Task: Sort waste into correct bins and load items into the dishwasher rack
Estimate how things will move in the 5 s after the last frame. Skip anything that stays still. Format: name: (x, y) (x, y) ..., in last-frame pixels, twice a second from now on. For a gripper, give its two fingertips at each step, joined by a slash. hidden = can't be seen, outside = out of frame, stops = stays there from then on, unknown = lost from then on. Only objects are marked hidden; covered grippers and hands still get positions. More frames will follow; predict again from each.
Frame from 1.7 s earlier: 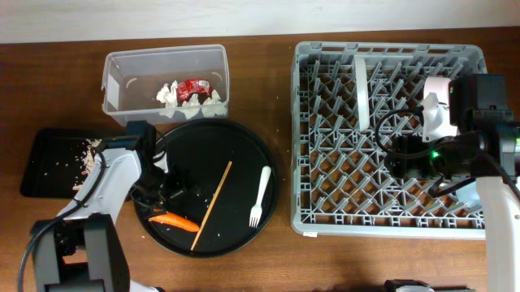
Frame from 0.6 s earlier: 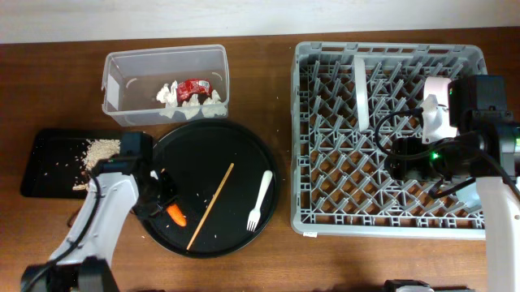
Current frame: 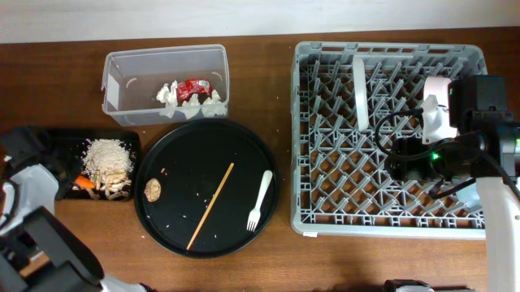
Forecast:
brown food lump: (153, 190) (153, 190) (153, 190) (153, 190) (162, 188) (90, 154) hidden hidden hidden hidden hidden
wooden chopstick: (210, 207) (210, 207) (210, 207) (210, 207) (211, 205) (211, 205) (211, 205) (212, 206) (217, 207) (234, 207) (240, 208)
round black tray: (206, 188) (206, 188) (206, 188) (206, 188) (205, 187) (205, 187) (205, 187) (205, 188) (209, 190) (217, 194) (223, 195)
robot's left gripper: (68, 178)/(73, 171) (107, 173)/(139, 148) (142, 194)/(178, 183) (148, 191)/(183, 179) (160, 189)/(169, 185) (72, 157)/(80, 151) (89, 182)/(122, 156) (108, 186)/(145, 166) stops
robot's right gripper: (385, 166)/(416, 169) (385, 169)/(417, 172) (385, 171)/(417, 175) (385, 171)/(417, 175) (385, 171)/(417, 175) (387, 175)/(419, 179) (282, 191)/(321, 177) (232, 215)/(264, 211) (250, 212)/(267, 212) (264, 198)/(278, 197) (278, 203)/(280, 203)

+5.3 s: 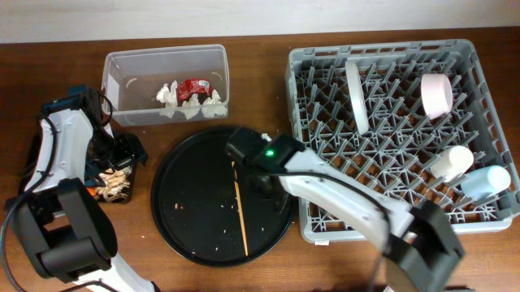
white plastic fork: (275, 162) hidden (326, 165) stops
wooden chopstick: (240, 208) (240, 208) (240, 208) (241, 208) (276, 195) (318, 177) (339, 172) stops
robot's left gripper: (108, 185)/(145, 166) (108, 185)/(145, 166) (108, 185)/(145, 166) (108, 185)/(145, 166) (108, 185)/(145, 166) (108, 185)/(145, 166) (120, 179)/(156, 161) (162, 174)/(203, 176) (121, 219)/(172, 221) (122, 227)/(172, 230) (122, 227)/(172, 230)
robot's right gripper: (278, 192)/(278, 192) (343, 185)/(345, 185) (245, 188)/(272, 181) (238, 207)/(245, 204) (263, 193)/(263, 193) (345, 168)/(345, 168) (326, 155)/(350, 156) (360, 169)/(402, 173) (381, 192)/(428, 193) (382, 178)/(430, 175) (363, 178)/(406, 174)

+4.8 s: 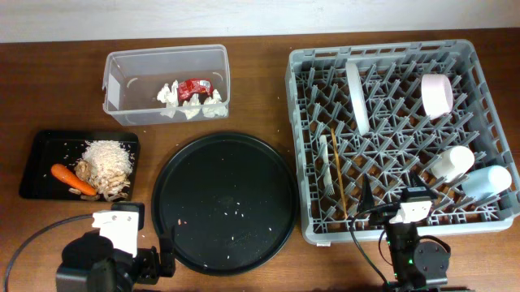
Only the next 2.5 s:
robot's left gripper: (122, 227)/(172, 230) (122, 227)/(172, 230) (126, 177)/(174, 178) (142, 185)/(185, 186) stops

